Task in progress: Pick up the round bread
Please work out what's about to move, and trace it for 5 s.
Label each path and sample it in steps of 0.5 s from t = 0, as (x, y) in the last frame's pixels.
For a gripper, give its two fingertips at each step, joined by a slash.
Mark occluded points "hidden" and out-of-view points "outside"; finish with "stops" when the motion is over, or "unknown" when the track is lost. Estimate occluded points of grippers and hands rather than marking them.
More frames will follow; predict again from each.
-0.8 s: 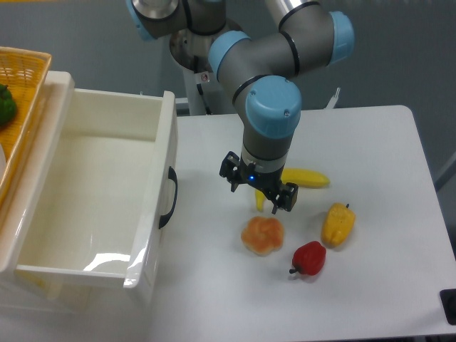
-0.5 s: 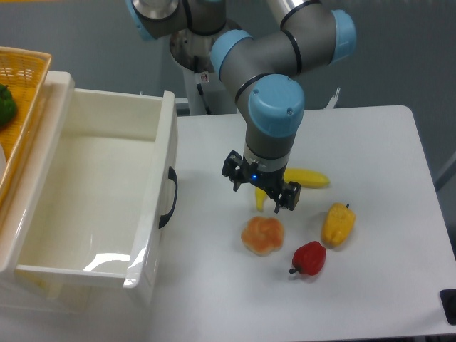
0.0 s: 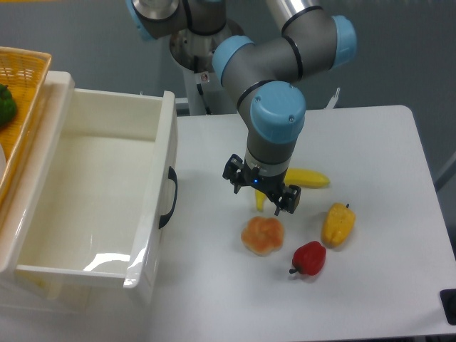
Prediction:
gripper: (277, 210)/(239, 190) (276, 215)/(240, 197) (278, 225)/(243, 207) (277, 232)/(242, 214) (277, 232)/(243, 215) (277, 232)/(242, 215) (277, 235)/(243, 217) (276, 236)/(243, 218) (277, 236)/(244, 218) (277, 236)/(243, 219) (275, 241)/(243, 224)

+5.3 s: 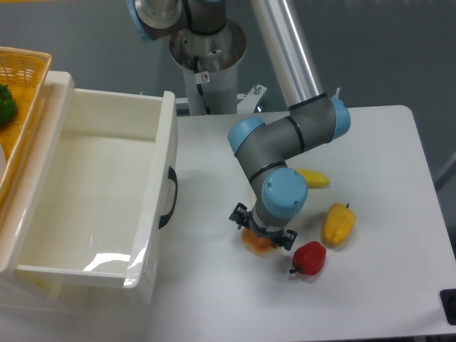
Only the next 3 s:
round orange bread roll: (262, 235) (262, 235) (261, 237) (261, 236) (260, 229) (258, 216) (256, 209)
gripper: (274, 244)/(242, 227) (273, 245)/(245, 231) (260, 240)/(258, 238) (261, 239)/(261, 239) (260, 230)/(260, 230) (256, 215)/(256, 215) (253, 200)/(253, 200)

